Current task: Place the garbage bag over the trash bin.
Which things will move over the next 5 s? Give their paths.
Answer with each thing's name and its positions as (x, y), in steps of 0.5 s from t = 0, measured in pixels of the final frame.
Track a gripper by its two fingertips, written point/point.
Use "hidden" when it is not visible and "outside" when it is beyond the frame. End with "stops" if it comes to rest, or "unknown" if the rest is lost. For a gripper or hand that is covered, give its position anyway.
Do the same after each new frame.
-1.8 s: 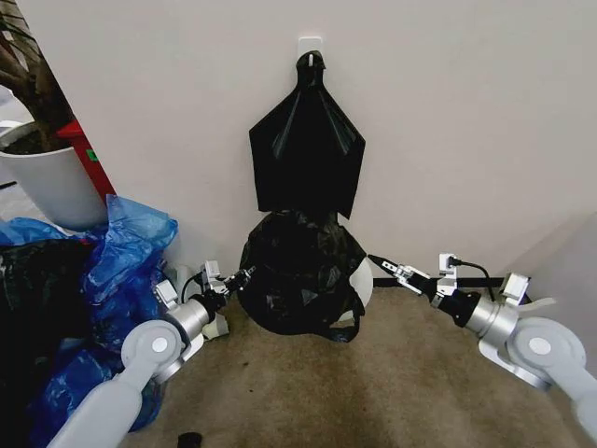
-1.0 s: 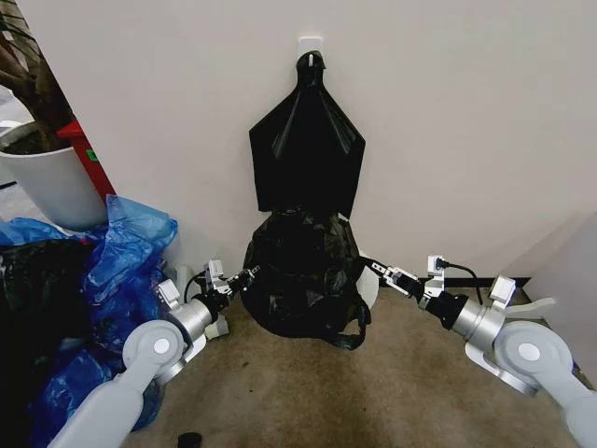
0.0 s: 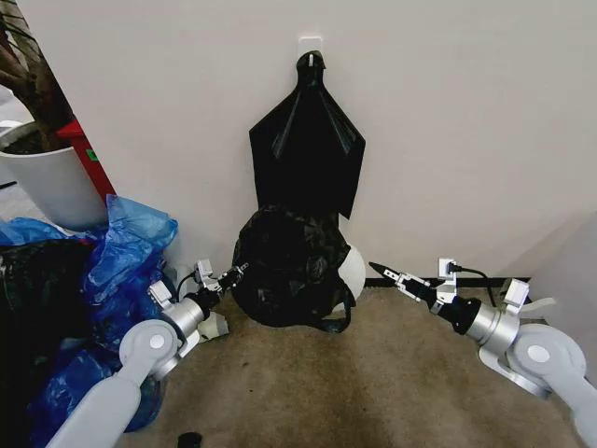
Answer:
black garbage bag: (291, 267) (294, 268) (297, 269) (301, 272) (302, 275) (304, 276) (307, 277) (308, 279) (303, 289) (297, 296) (296, 297)
white trash bin: (304, 268) (308, 268) (313, 269) (315, 271) (314, 275) (315, 276) (316, 277) (315, 280) (307, 287) (300, 294) (299, 297)
robot's left gripper: (251, 259)/(251, 259) (255, 258)/(255, 258) (257, 258)/(257, 257) (260, 258)/(260, 258) (260, 261)/(260, 260) (259, 261)/(260, 261) (260, 263)/(261, 263) (260, 264)/(261, 263) (257, 266)/(257, 266) (245, 273)/(246, 273) (253, 277)/(253, 277)
robot's right gripper: (372, 264)/(372, 264) (368, 260)/(366, 256) (368, 260)/(364, 252) (360, 255)/(356, 250) (356, 253)/(356, 252) (365, 261)/(365, 261) (366, 267)/(365, 267) (378, 256)/(370, 258) (403, 242)/(388, 246) (364, 259)/(330, 260) (300, 292)/(285, 288)

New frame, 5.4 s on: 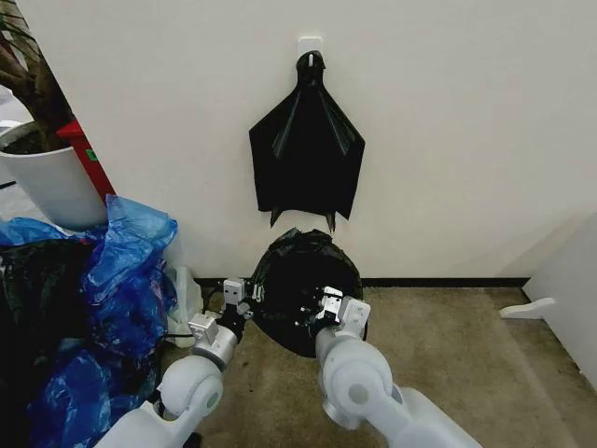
black garbage bag: (307, 292) (312, 286) (317, 290) (322, 294) (325, 296) (325, 295) (324, 293) (325, 295) (327, 300) (330, 302) (323, 299)
white trash bin: (309, 293) (313, 287) (318, 291) (322, 294) (325, 297) (325, 295) (324, 294) (325, 295) (327, 299) (329, 302) (323, 299)
robot's left gripper: (263, 268)/(263, 268) (268, 261)/(269, 261) (275, 262)/(276, 262) (277, 263)/(277, 263) (279, 264)/(280, 264) (281, 268)/(282, 268) (272, 263)/(273, 263) (274, 261)/(275, 261) (276, 263)/(276, 263) (282, 273)/(282, 273) (273, 272)/(274, 272)
robot's right gripper: (304, 303)/(304, 303) (307, 287)/(307, 287) (309, 273)/(309, 272) (319, 273)/(319, 273) (323, 270)/(322, 270) (322, 268)/(322, 268) (305, 273)/(305, 273) (303, 285)/(302, 285) (303, 271)/(303, 271) (306, 266)/(306, 266) (301, 271)/(301, 271)

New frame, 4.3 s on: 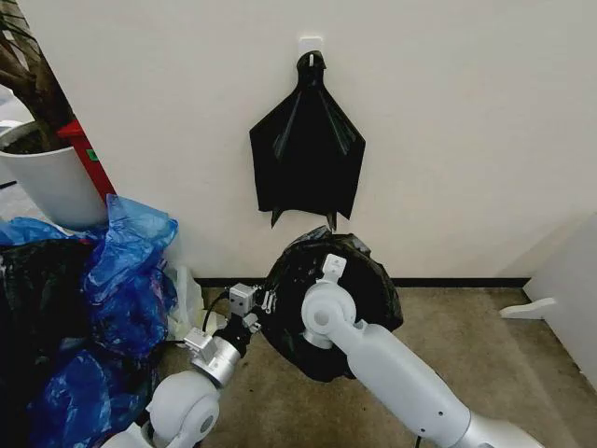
black garbage bag: (332, 303) (326, 300) (319, 297) (313, 298) (308, 308) (310, 318) (309, 310) (310, 293) (317, 289) (322, 287) (326, 287)
white trash bin: (331, 302) (325, 300) (320, 298) (314, 298) (310, 308) (311, 316) (310, 309) (312, 295) (320, 294) (324, 292) (330, 292)
robot's left gripper: (280, 273)/(281, 273) (278, 273)/(279, 273) (273, 273)/(274, 273) (261, 272)/(262, 272) (256, 292)/(257, 291) (265, 315)/(266, 315) (268, 297)/(268, 297) (266, 293)/(266, 292) (274, 290)/(274, 290) (278, 288)/(278, 287) (283, 288)/(283, 288)
robot's right gripper: (307, 267)/(307, 267) (304, 267)/(304, 267) (296, 280)/(296, 280) (296, 284)/(296, 284) (319, 250)/(319, 250) (383, 264)/(377, 265) (386, 286)/(362, 283) (393, 322)/(377, 315) (391, 327)/(380, 323) (388, 322)/(378, 317) (389, 323)/(386, 322)

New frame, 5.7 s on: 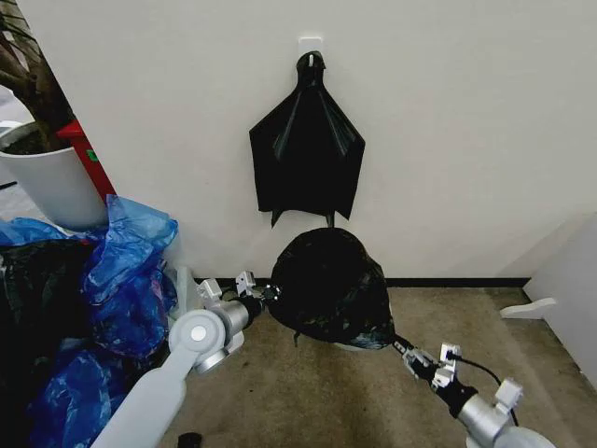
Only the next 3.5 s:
black garbage bag: (330, 289) (333, 300) (336, 310) (339, 321) (344, 318) stops
white trash bin: (332, 292) (334, 302) (336, 313) (338, 323) (342, 322) stops
robot's left gripper: (284, 286)/(284, 286) (270, 281)/(271, 281) (292, 316)/(292, 316) (293, 319)/(299, 317) (285, 309)/(308, 303) (264, 307)/(294, 303) (206, 263)/(243, 272) (160, 308)/(205, 313)
robot's right gripper: (393, 335)/(389, 334) (399, 315)/(381, 321) (414, 300)/(388, 300) (416, 300)/(390, 300) (415, 298)/(389, 298) (416, 294)/(389, 293) (429, 296)/(393, 300) (446, 317)/(403, 319)

